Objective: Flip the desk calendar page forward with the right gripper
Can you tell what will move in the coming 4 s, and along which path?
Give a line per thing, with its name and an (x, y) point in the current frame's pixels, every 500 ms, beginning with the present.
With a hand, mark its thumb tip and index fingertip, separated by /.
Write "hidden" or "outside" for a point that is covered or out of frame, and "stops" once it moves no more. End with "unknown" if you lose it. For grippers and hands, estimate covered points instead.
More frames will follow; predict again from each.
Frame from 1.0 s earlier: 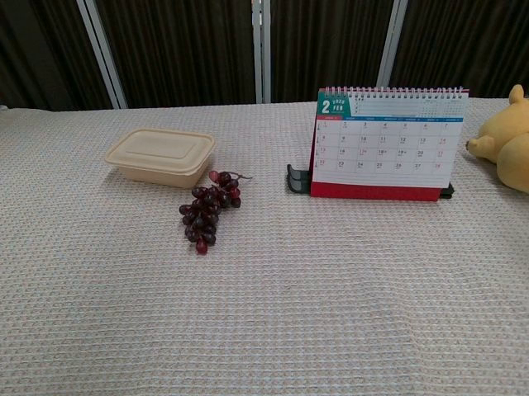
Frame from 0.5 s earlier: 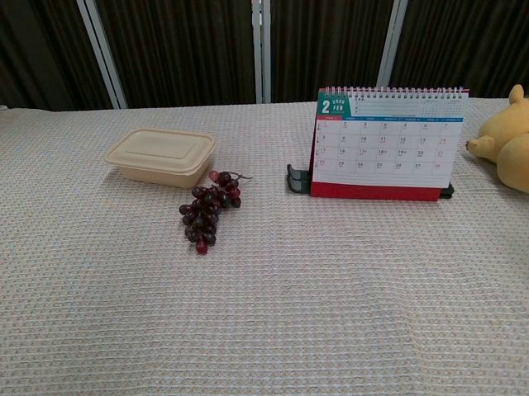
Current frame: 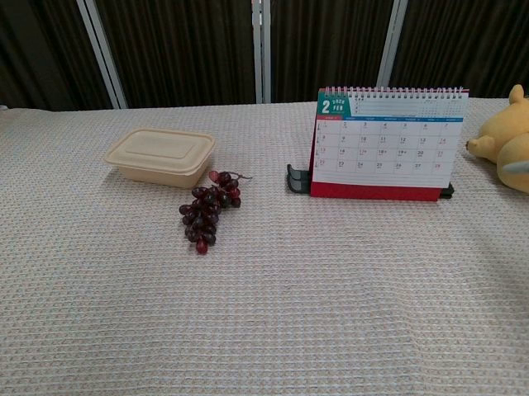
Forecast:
spiral-bound desk calendar: (384, 144) (384, 144) (384, 144) (384, 144) (377, 138) stops
five-fingered robot hand: outside (506, 256)/(501, 238) (480, 262)/(477, 245) (469, 251)/(465, 235) (439, 233)/(436, 217) (409, 202)/(407, 186) (425, 54)/(416, 29) (424, 94)/(410, 65) (422, 117)/(406, 88)

